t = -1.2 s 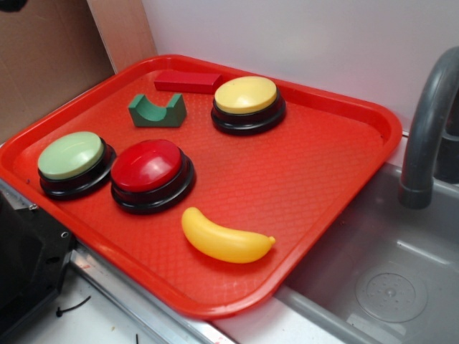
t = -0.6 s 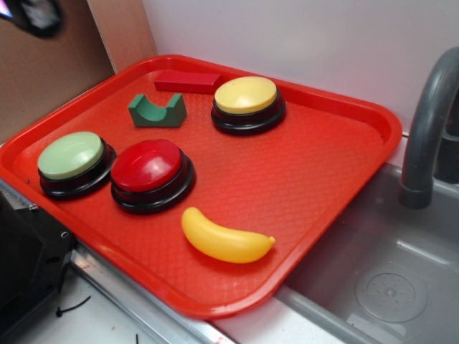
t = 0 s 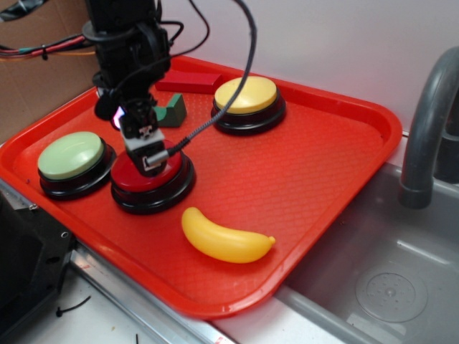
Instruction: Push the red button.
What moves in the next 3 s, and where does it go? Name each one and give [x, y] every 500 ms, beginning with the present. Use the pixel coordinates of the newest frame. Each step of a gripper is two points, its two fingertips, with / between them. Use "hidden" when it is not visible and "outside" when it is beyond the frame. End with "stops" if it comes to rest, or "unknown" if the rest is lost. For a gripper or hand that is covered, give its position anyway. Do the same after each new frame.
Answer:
robot's right gripper: [131, 127]/[156, 160] [144, 146]/[167, 180] [143, 140]/[165, 173] [130, 114]/[153, 145] [116, 98]/[142, 129] [114, 94]/[139, 124] [110, 84]/[136, 115]

